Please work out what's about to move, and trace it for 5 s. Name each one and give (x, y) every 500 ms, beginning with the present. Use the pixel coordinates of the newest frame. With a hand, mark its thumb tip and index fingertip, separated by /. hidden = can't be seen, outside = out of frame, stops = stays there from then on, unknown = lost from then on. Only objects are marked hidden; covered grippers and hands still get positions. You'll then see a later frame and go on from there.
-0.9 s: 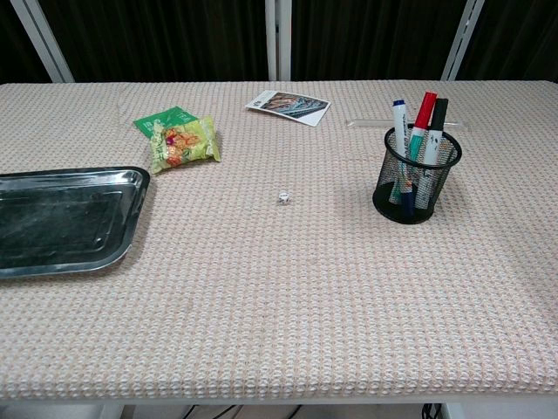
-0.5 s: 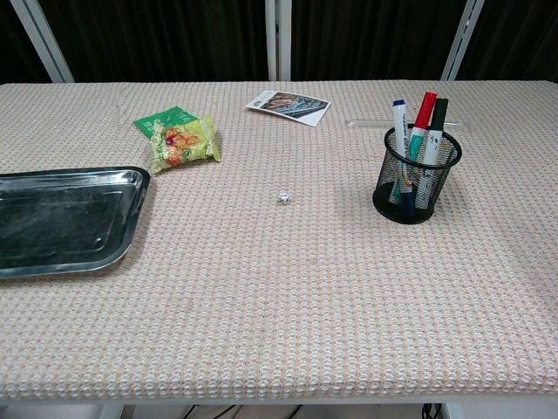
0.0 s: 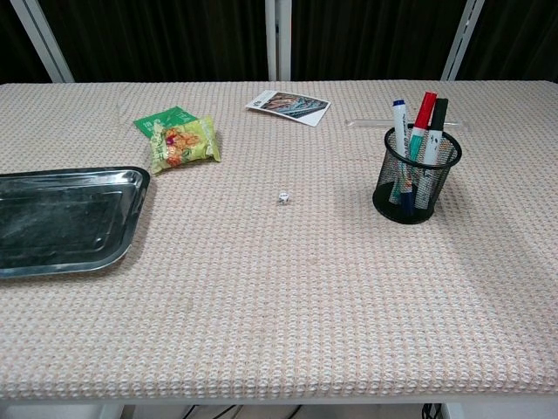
white marker with blue cap: (404, 158) (404, 158) (404, 158) (404, 158) (404, 158) (404, 158) (406, 158) (410, 158) (412, 155) (414, 116) (446, 55)
silver and black robot hand: outside (424, 120)/(372, 65) (401, 121)/(366, 87) (405, 120)/(378, 101) (399, 124)/(377, 108) (403, 124)/(383, 111) (410, 124)/(391, 112) (413, 124)/(402, 115) (414, 122)/(412, 115) (419, 78)/(419, 72) outside

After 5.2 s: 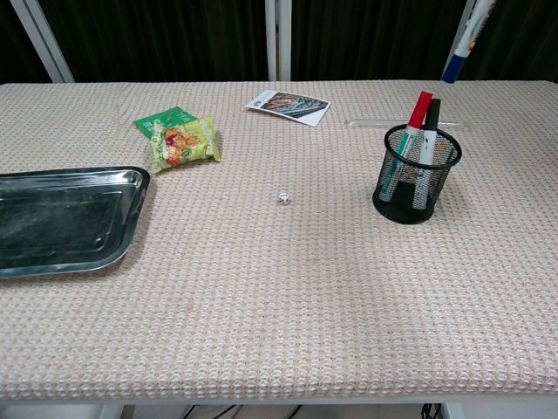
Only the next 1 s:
white marker with blue cap: (476, 23) (555, 82) (503, 133)

